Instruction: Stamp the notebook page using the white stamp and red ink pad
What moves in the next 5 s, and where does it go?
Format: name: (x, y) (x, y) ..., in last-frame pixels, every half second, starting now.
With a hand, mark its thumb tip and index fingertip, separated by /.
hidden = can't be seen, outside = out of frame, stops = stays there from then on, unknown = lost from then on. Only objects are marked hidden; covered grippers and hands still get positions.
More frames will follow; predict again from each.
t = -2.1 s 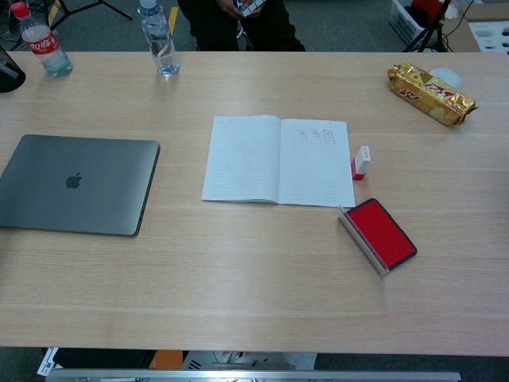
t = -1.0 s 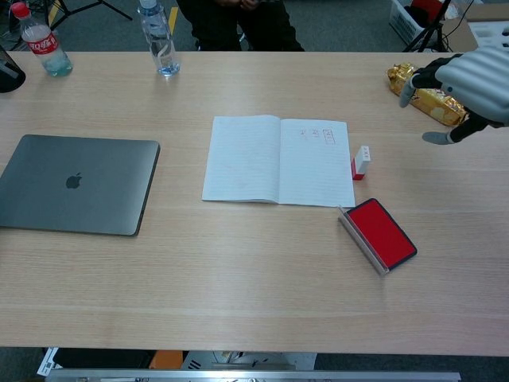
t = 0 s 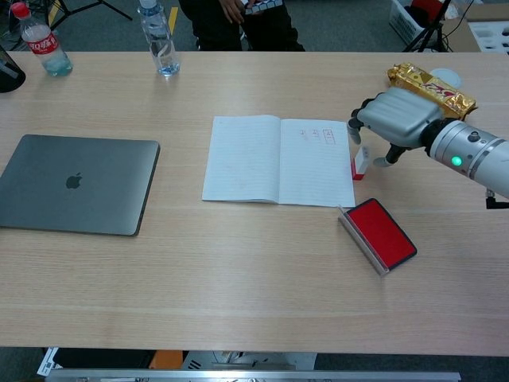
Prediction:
white stamp with red base: (360, 163) (363, 164) (368, 165) (370, 166) (370, 166) (370, 166) (371, 165) (376, 172) (381, 193) (380, 209) (378, 214)
blue and white snake puzzle: (262, 4) (262, 4) (261, 7) (258, 11) (259, 14) (261, 10) (264, 6) (267, 9) (268, 13) stops
silver robot hand: (375, 162)/(357, 142) (377, 170)/(359, 151) (384, 172)/(368, 152) (382, 168)/(371, 152) (379, 167)/(371, 155) (377, 166)/(371, 156) (378, 163)/(373, 154) (384, 170)/(377, 161) (388, 192)/(380, 183) (386, 209)/(377, 201) (384, 213)/(375, 205)
human hand on the right: (251, 5)/(254, 14) (252, 5)/(253, 14) (252, 5)/(253, 14) (254, 3)/(252, 15) (255, 3)/(253, 15) (256, 2)/(253, 12) (257, 3)/(256, 12) (260, 5)/(261, 14) (265, 4)/(264, 12) (264, 5)/(258, 14) (265, 4)/(260, 16)

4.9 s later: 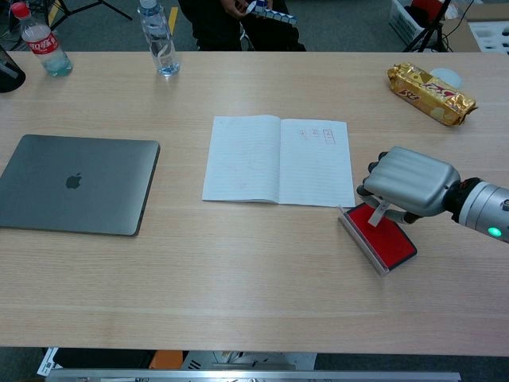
white stamp with red base: (379, 213) (378, 215) (378, 216) (380, 204) (372, 184) (351, 181) (348, 185) (344, 188) (343, 189) (342, 189) (344, 185)
silver robot hand: (384, 213)/(375, 205) (383, 214)/(375, 207) (384, 215)/(375, 208) (387, 203)/(379, 196) (380, 182)/(373, 174) (357, 180)/(350, 173) (355, 184)/(348, 176) (350, 186)/(342, 179) (348, 187)/(340, 180) (348, 188)/(340, 181) (351, 183)/(343, 176)
human hand on the right: (266, 4)/(260, 16) (261, 7)/(257, 15) (258, 5)/(255, 16) stops

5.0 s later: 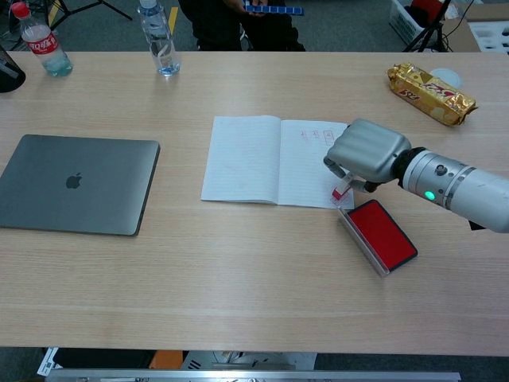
white stamp with red base: (344, 185) (340, 177) (333, 179) (332, 181) (333, 181) (334, 179) (342, 171) (347, 162) (339, 164) stops
blue and white snake puzzle: (273, 9) (266, 19) (266, 19) (267, 21) (273, 13) (273, 15) (273, 15) (275, 10) (277, 14) (264, 23) (245, 16)
silver robot hand: (352, 183)/(344, 176) (347, 175)/(339, 168) (341, 177)/(333, 170) (340, 179)/(331, 172) (340, 180)/(332, 173) (341, 177)/(333, 171) (349, 170)/(341, 162) (354, 161)/(347, 153) (346, 163)/(339, 155) (344, 164)/(336, 155) (343, 164)/(335, 156)
human hand on the left: (244, 4)/(248, 13) (246, 2)/(248, 8) (242, 2)/(246, 8) (240, 6)/(243, 14) (241, 4)/(241, 13) (242, 3)/(241, 12) (241, 5)/(242, 14) (240, 7)/(245, 17) (242, 8)/(247, 19) (242, 10)/(245, 22) (248, 15)/(243, 26)

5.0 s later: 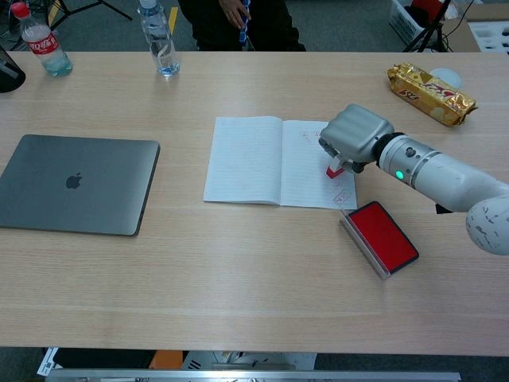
white stamp with red base: (336, 165) (336, 166) (336, 166) (347, 159) (371, 157) (384, 171) (382, 176) (381, 177) (377, 174) stops
silver robot hand: (343, 164)/(335, 156) (342, 166)/(334, 158) (342, 166)/(334, 158) (353, 160)/(345, 151) (377, 158)/(369, 149) (390, 172)/(382, 164) (389, 178)/(382, 169) (389, 179)/(381, 169) (385, 177)/(375, 164) (398, 167)/(383, 151) (457, 127)/(450, 112)
human hand on the left: (249, 16)/(243, 27) (242, 6)/(243, 17) (238, 4)/(235, 10) outside outside outside outside outside outside outside outside

